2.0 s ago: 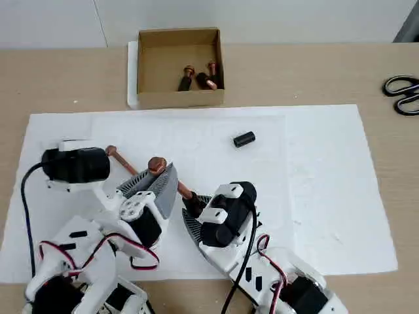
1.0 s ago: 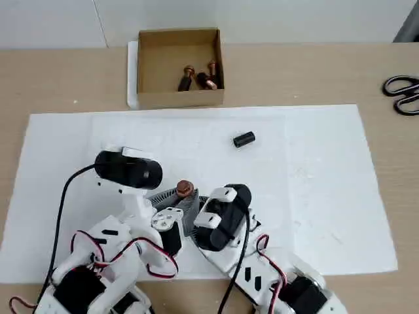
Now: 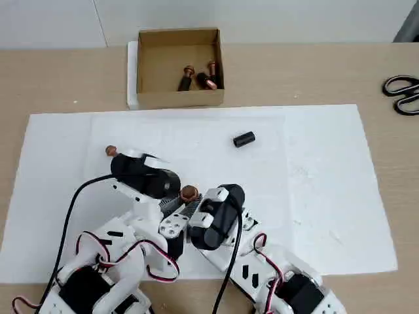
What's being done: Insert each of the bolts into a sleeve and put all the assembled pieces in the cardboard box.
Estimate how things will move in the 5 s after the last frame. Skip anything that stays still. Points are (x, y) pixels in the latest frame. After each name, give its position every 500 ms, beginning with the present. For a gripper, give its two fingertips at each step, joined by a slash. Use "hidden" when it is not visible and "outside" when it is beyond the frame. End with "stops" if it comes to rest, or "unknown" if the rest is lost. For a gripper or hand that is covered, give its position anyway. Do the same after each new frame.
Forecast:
copper bolt: (195, 203) (196, 207) (197, 210) (197, 210) (212, 200) (241, 180) (248, 150) (234, 119) (217, 90) (200, 61) (181, 72)
black sleeve: hidden hidden hidden hidden (224, 197) (242, 183) (248, 154) (234, 123) (217, 92) (200, 61) (180, 75)
left gripper: (187, 192)/(202, 195) (187, 191)/(205, 200) (184, 195)/(209, 203) (174, 185)/(204, 195) (145, 171)/(162, 176) (130, 159)/(136, 159) (126, 143)/(133, 143) (122, 137)/(130, 137) (121, 139)/(128, 139) stops
right gripper: (185, 210)/(199, 197) (185, 211)/(199, 198) (186, 212)/(201, 197) (187, 212)/(201, 196) (201, 202)/(218, 192) (230, 183)/(249, 179) (238, 158)/(256, 154) (225, 128)/(243, 123) (209, 97)/(226, 93) (193, 67)/(209, 62) (188, 70)/(212, 64)

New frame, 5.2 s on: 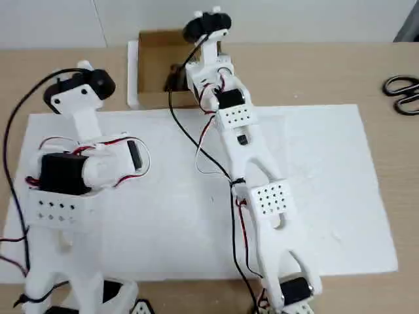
copper bolt: (173, 77) (147, 77) stops
black sleeve: (172, 81) (146, 82) stops
black sleeve: (244, 139) (244, 139) (244, 139) (244, 139) (244, 139) (244, 139) (244, 139) (243, 139) (240, 137) (234, 137) (230, 139)
left gripper: (120, 141)/(127, 141) (120, 141)/(126, 141) (115, 144)/(122, 143) (114, 150)/(121, 149) (113, 154)/(120, 153) stops
right gripper: (187, 71)/(213, 65) (191, 61)/(217, 56) (202, 84)/(228, 83) (210, 94)/(236, 99) (215, 103)/(240, 112) (216, 111)/(243, 122) (223, 122)/(251, 134) (238, 128)/(266, 136) (239, 128)/(266, 135) (227, 126)/(257, 136) (221, 128)/(252, 138)

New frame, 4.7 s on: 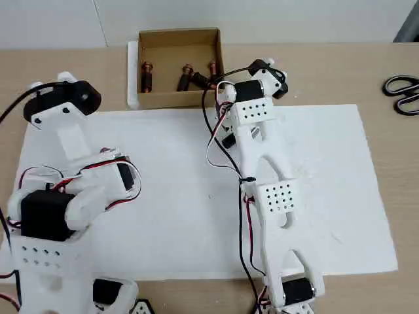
black sleeve: (232, 139) (228, 139) (227, 140) (225, 142) (225, 143) (222, 141) (221, 140) (218, 141) (219, 134) (223, 126) hidden
right gripper: (221, 128)/(252, 138) (222, 128)/(252, 138) (218, 131)/(248, 139) (213, 134)/(243, 139) (211, 135)/(241, 139) (211, 134)/(234, 142) (211, 133)/(229, 144) (208, 134)/(224, 145) (210, 128)/(226, 139) (213, 120)/(229, 131) (212, 114)/(227, 125)

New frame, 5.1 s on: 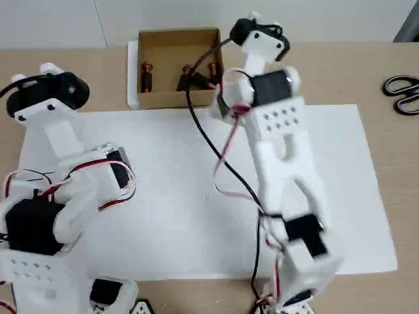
copper bolt: hidden hidden (115, 166) (115, 166) (115, 166) (115, 166) (115, 166) (115, 166) (115, 166) (118, 169) (123, 172)
white paper sheet: (181, 196) (181, 196) (181, 196) (181, 196) (181, 196) (181, 196) (181, 196) (181, 196) (181, 196) (184, 199) (189, 207)
left gripper: (109, 149)/(116, 147) (100, 150)/(108, 145) (95, 145)/(110, 134) (94, 163)/(112, 153) (98, 175)/(111, 161) (96, 166)/(111, 155) (96, 164)/(109, 152) (97, 167)/(109, 153) (99, 168)/(110, 155) (103, 171)/(114, 158) (107, 173)/(119, 164)
right gripper: (212, 113)/(227, 124) (249, 148)/(263, 159) (298, 154)/(314, 163) (310, 160)/(326, 159) stops

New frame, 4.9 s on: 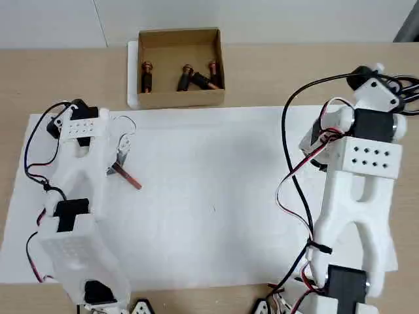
copper bolt: (123, 173) (122, 168) (132, 148) (150, 141) (169, 133) (163, 175) (158, 202) (165, 195) (168, 183) (170, 184) (172, 185)
black sleeve: (319, 164) (319, 164) (306, 162) (292, 166) (278, 171) (254, 193) (226, 203) (216, 210) (202, 216) (200, 216) (197, 215)
left gripper: (107, 175)/(119, 166) (107, 168)/(118, 160) (117, 147)/(127, 138) (137, 125)/(147, 119) (157, 103)/(167, 99) (150, 154)/(164, 152) (144, 186)/(161, 185) (151, 181)/(168, 179) (150, 170)/(168, 167) (152, 170)/(169, 167) (154, 170)/(171, 167)
right gripper: (312, 163)/(326, 158) (312, 163)/(326, 158) (296, 160)/(312, 156) (281, 170)/(299, 166) (266, 180)/(286, 177) (244, 201)/(264, 197) (216, 211)/(235, 204) (207, 217)/(225, 208) (195, 224)/(211, 212) (192, 223)/(208, 210) (189, 222)/(205, 209)

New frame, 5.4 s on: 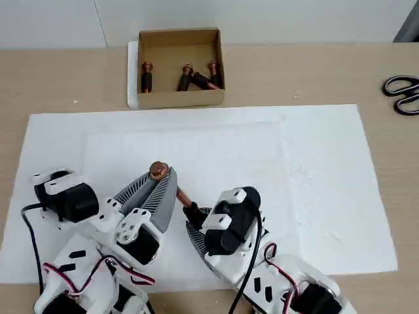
copper bolt: (174, 186) (182, 197) (190, 208) (193, 208) (196, 207) (197, 209) (203, 206) (228, 192) (245, 164) (226, 104) (210, 61)
black sleeve: (194, 215) (197, 216) (199, 218) (198, 214) (197, 210) (198, 211) (204, 208) (229, 195) (246, 167) (226, 108) (210, 64)
left gripper: (155, 170)/(172, 167) (167, 183)/(183, 182) (178, 195)/(194, 196) (182, 194)/(198, 196) (184, 192)/(205, 203) (179, 184)/(209, 198) (154, 160)/(177, 167) (109, 128)/(116, 127) (86, 111)/(92, 109) (84, 105)/(91, 103) (86, 107)/(93, 105)
right gripper: (187, 222)/(202, 208) (188, 222)/(203, 208) (188, 222)/(203, 207) (188, 219)/(203, 204) (189, 216)/(204, 202) (189, 216)/(205, 202) (195, 211)/(212, 197) (218, 197)/(236, 188) (235, 173)/(254, 166) (217, 117)/(236, 111) (200, 74)/(219, 67)

